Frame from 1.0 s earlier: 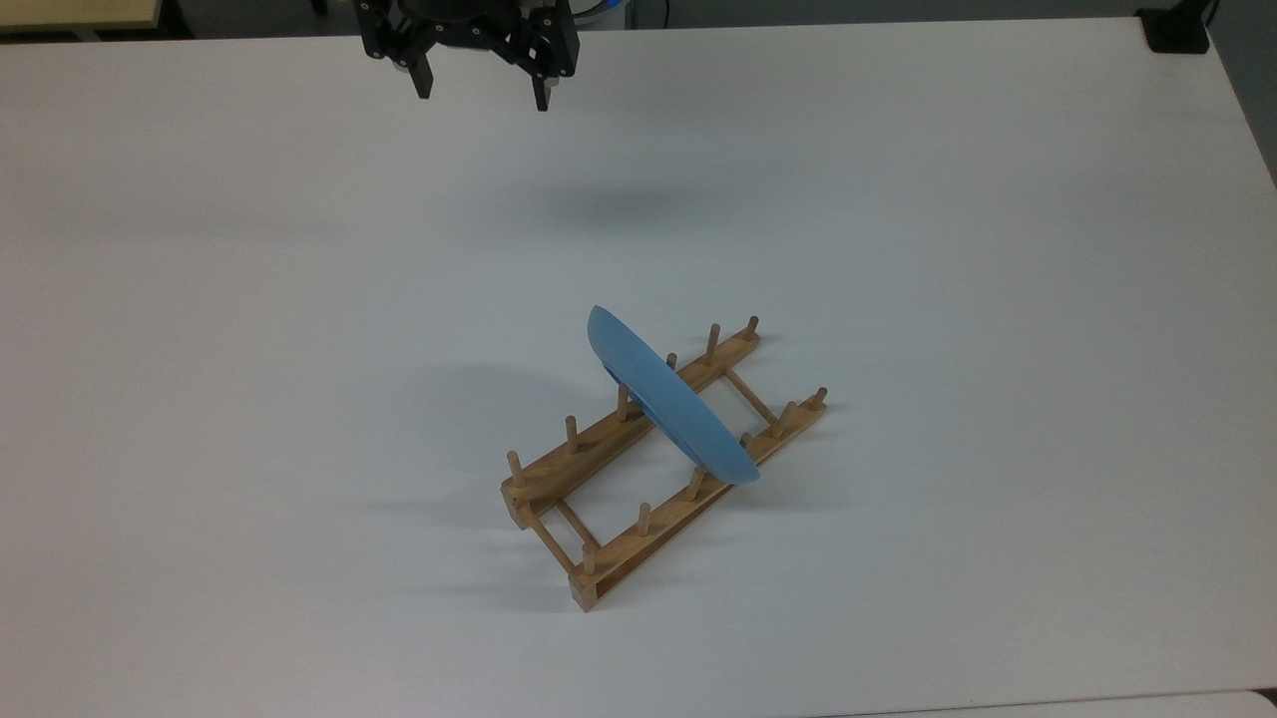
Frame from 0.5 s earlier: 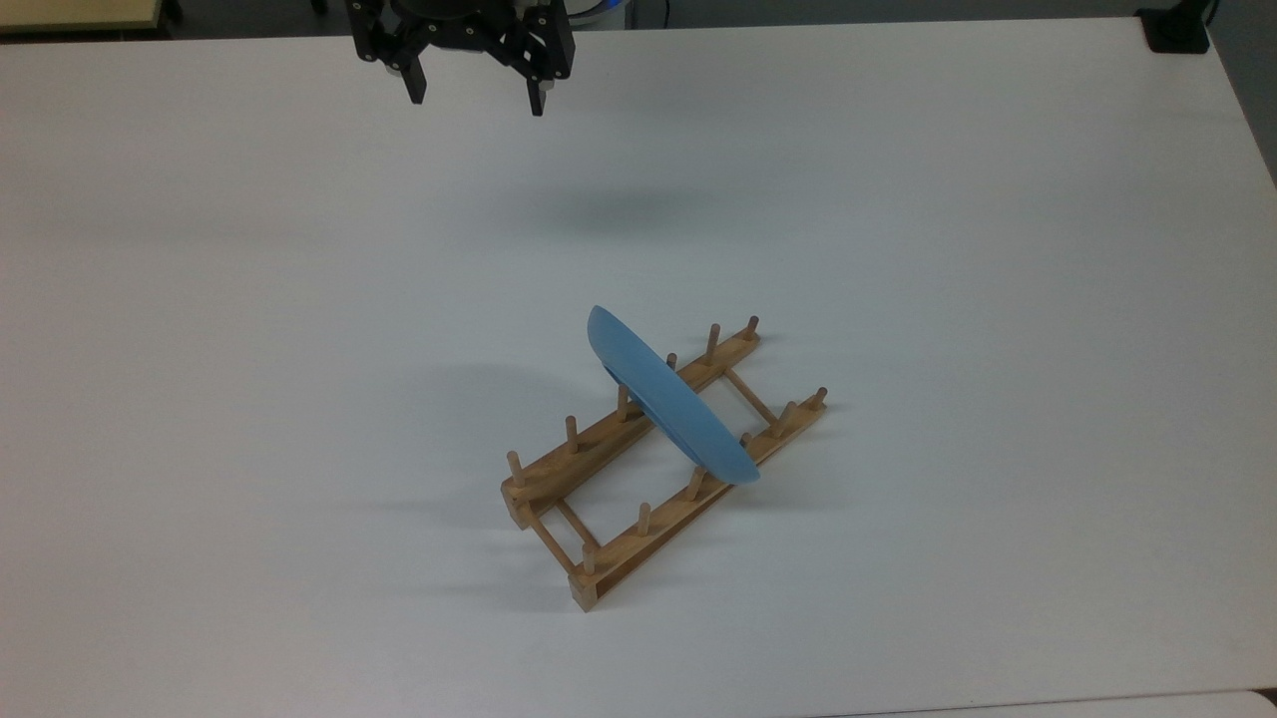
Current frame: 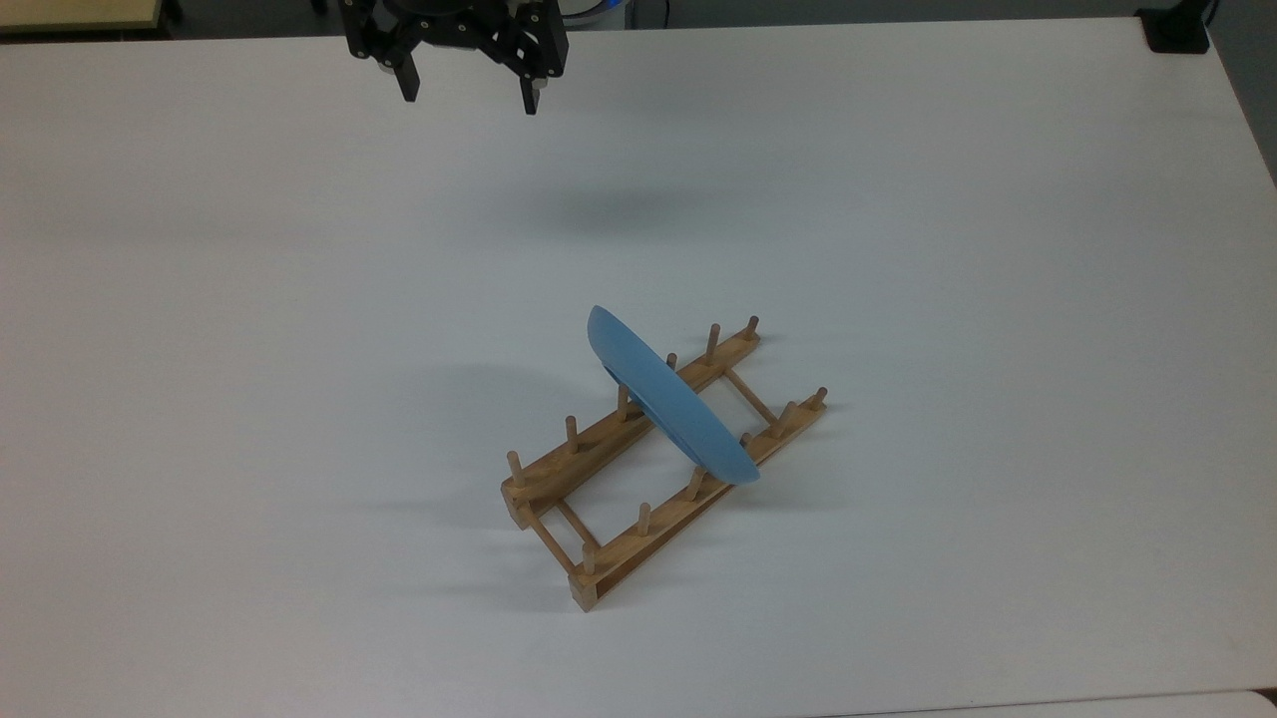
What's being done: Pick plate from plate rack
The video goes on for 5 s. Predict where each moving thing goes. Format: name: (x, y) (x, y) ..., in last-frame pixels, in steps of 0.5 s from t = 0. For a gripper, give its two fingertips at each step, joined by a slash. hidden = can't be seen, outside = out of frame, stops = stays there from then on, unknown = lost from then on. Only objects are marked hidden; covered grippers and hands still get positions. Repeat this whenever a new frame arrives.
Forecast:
blue plate: (672, 395) (672, 395) (672, 395) (672, 395) (673, 395) (674, 399) (670, 399) (678, 397) (664, 378) (627, 349) (454, 349)
gripper: (418, 94)/(527, 105) (387, 98)/(504, 98) (452, 148)/(573, 145) (556, 295)/(648, 299) (587, 326)/(652, 329) (581, 351)/(633, 354) (609, 356)/(617, 356) (619, 355)/(625, 356) (620, 334)/(627, 335) (531, 267)/(540, 269) (361, 258)/(370, 260)

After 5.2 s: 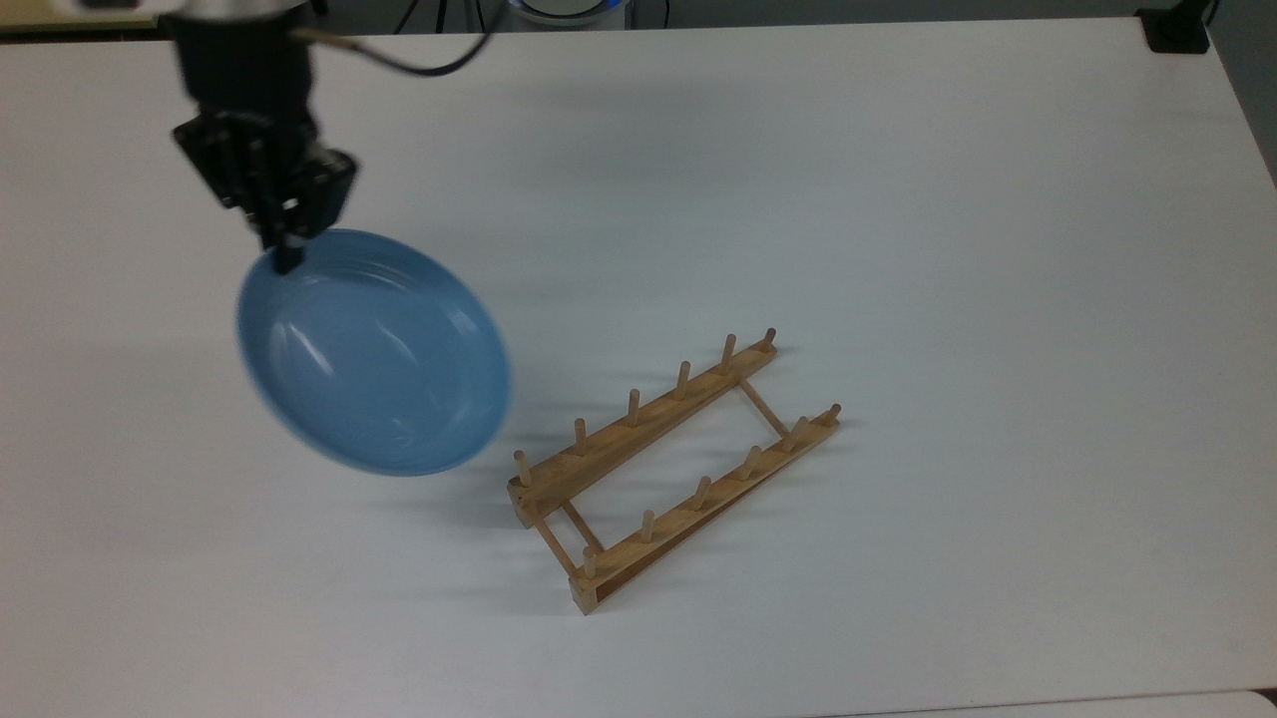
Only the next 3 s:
blue plate: (373, 353) (275, 364) (315, 395) stops
gripper: (286, 267)/(293, 269) (204, 296)/(209, 298) (250, 337)/(254, 339) (218, 332)/(249, 347) (194, 305)/(265, 328) (327, 192)/(427, 212) (401, 122)/(509, 132)

